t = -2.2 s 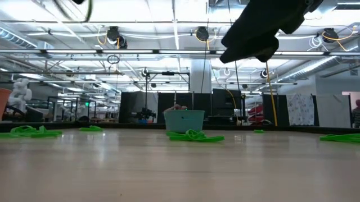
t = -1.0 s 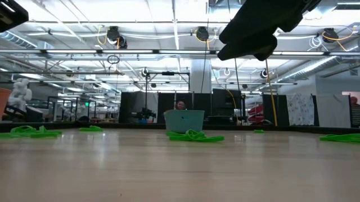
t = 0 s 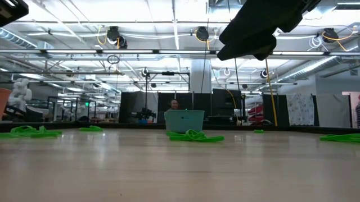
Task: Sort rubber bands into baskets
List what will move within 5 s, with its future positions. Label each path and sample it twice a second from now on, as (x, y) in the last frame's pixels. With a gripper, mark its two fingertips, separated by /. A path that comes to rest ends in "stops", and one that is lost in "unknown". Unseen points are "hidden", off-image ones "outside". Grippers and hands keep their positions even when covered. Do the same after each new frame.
robot's right gripper: (222, 42)/(220, 57) (222, 42)/(220, 57) (222, 42)/(220, 57) (222, 42)/(220, 57) (222, 42)/(220, 57) (222, 42)/(220, 57) (226, 34)/(224, 51) (250, 2)/(245, 24) outside/(267, 4) outside/(267, 6) outside/(262, 12)

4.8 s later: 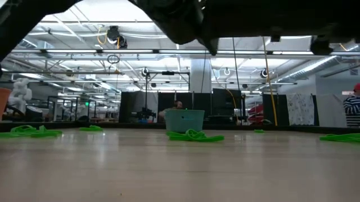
green rubber band: (45, 132) (45, 132) (45, 132) (45, 132) (45, 132) (45, 132) (45, 132) (45, 132) (45, 132) (45, 132) (54, 129)
robot's left gripper: outside outside outside outside outside outside (332, 38)/(340, 31) (128, 85)/(117, 86) (78, 72)/(77, 72) (60, 112)/(60, 112) (56, 128)/(56, 128)
robot's right gripper: outside/(262, 11) outside/(262, 12) outside/(261, 9) outside/(257, 6) outside/(257, 6) outside/(257, 6) outside/(258, 6) outside/(258, 7) (225, 13)/(226, 27) (208, 53)/(211, 64) (211, 58)/(213, 68)

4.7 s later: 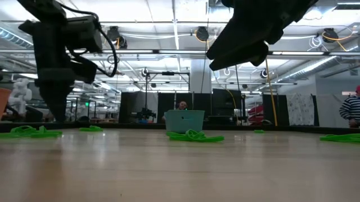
green rubber band: (45, 132) (60, 127) (74, 122) (97, 114) (151, 96) (215, 80) (321, 69) hidden hidden hidden hidden
robot's left gripper: (60, 121)/(61, 121) (53, 133)/(53, 134) (57, 135)/(57, 135) (102, 101)/(102, 100) (138, 60)/(138, 60) (218, 47)/(218, 47) (334, 28)/(334, 28) outside outside outside outside
robot's right gripper: (210, 58)/(212, 68) (212, 58)/(213, 68) (212, 58)/(213, 68) (214, 48)/(216, 58) (213, 46)/(217, 53) (231, 70)/(237, 72) (265, 77)/(265, 77) (278, 74)/(278, 74) (276, 70)/(276, 70) (275, 69)/(275, 69) (272, 67)/(272, 67)

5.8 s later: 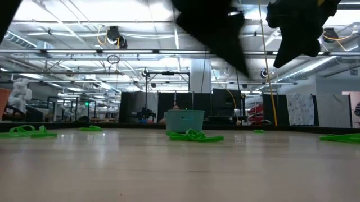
green rubber band: (24, 131) (24, 131) (24, 131) (24, 131) (24, 131) (23, 128) (21, 124) (37, 111) (122, 60) (206, 9) hidden
robot's left gripper: (265, 81)/(264, 80) (103, 74)/(94, 75) (32, 101)/(23, 102) (33, 113)/(27, 115) (29, 125)/(22, 128) (28, 125)/(21, 129) (24, 131)/(19, 134) (32, 118)/(32, 119) (89, 62)/(89, 62) (221, 13)/(221, 13) outside
robot's right gripper: (276, 68)/(276, 68) (270, 64)/(270, 64) (265, 60)/(265, 60) (263, 59)/(263, 59) stops

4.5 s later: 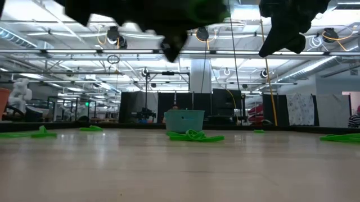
robot's left gripper: (221, 13)/(221, 13) outside outside outside outside outside outside (195, 104)/(188, 111) (208, 103)/(202, 104) (220, 141)/(216, 146) (214, 148)/(213, 149)
robot's right gripper: (260, 57)/(260, 57) (261, 57)/(261, 57) (268, 61)/(268, 61) (289, 74)/(289, 74) (283, 71)/(283, 71) (282, 70)/(282, 70) (278, 67)/(278, 67) (277, 67)/(277, 67) (274, 67)/(274, 67) (275, 76)/(275, 76) (274, 75)/(274, 75)

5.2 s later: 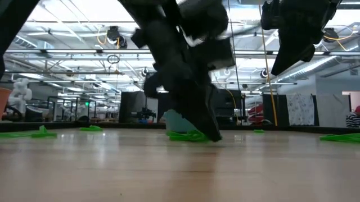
green rubber band: (202, 137) (278, 49) hidden hidden hidden hidden hidden hidden hidden hidden hidden
robot's left gripper: (216, 141)/(216, 141) outside outside outside outside outside (211, 68)/(201, 67) (109, 82)/(103, 82) (42, 96)/(32, 93) (44, 120)/(33, 120) (45, 130)/(34, 132)
robot's right gripper: (273, 75)/(273, 75) (270, 77)/(270, 77) (305, 88)/(305, 88) (329, 91)/(329, 91) (329, 91)/(329, 91) (324, 90)/(324, 90) (317, 90)/(317, 90) (298, 85)/(298, 85) (279, 76)/(279, 76) (276, 75)/(276, 75) (275, 73)/(275, 73)

